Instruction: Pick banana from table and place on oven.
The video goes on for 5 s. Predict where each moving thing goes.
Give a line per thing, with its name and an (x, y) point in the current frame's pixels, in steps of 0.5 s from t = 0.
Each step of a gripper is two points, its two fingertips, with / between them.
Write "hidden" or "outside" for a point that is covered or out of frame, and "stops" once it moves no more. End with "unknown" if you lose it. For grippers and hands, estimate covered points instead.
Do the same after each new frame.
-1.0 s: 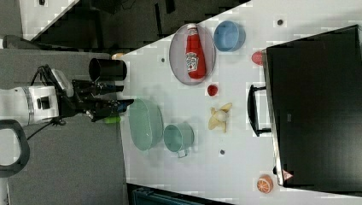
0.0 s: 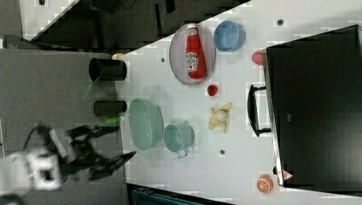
peeled toy banana: (219, 117) (219, 117) (219, 117) (219, 117) (210, 118) (190, 118) (170, 119) (179, 122) (225, 128) (272, 134) (315, 149)
black two-finger gripper: (120, 128)/(137, 152) (169, 117)/(183, 138) (193, 115)/(206, 133) (207, 116)/(221, 133) (205, 116)/(218, 131) (185, 116)/(195, 127) (166, 116)/(173, 123) (175, 118)/(181, 125) (221, 124)/(229, 133) (268, 131)/(276, 141) (307, 146)/(318, 157)

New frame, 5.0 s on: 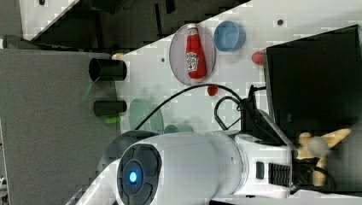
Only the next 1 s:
peeled toy banana: (318, 151) (332, 152) (346, 153)
black two-finger gripper: (310, 148)/(321, 160) (248, 131)/(263, 149) (186, 114)/(204, 138)

